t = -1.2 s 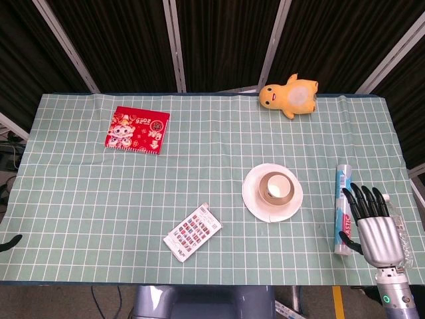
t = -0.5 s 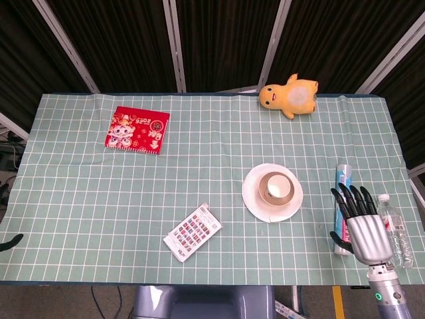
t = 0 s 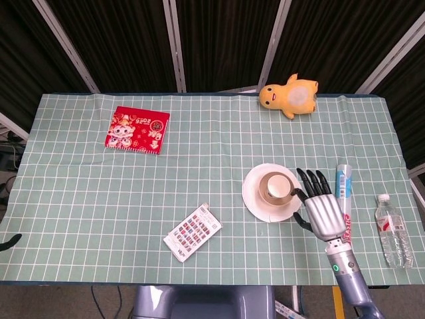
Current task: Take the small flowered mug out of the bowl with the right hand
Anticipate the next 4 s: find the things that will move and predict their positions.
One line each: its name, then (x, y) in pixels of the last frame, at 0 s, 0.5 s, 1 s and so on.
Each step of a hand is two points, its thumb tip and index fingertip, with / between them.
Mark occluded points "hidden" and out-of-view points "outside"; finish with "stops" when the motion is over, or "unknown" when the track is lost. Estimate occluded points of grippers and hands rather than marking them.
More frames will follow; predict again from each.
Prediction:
small white flowered mug: (278, 187) (278, 187) (278, 187) (276, 183) (281, 174) (314, 162) (326, 170) (322, 177) (321, 177)
right robot hand: (295, 214)/(292, 193) (287, 206)/(286, 192) (284, 201)/(282, 192) (281, 195)/(280, 190) (286, 187)/(286, 182) (317, 175)/(318, 170) (329, 180)/(330, 176) (325, 190)/(326, 178) (322, 201)/(327, 163)

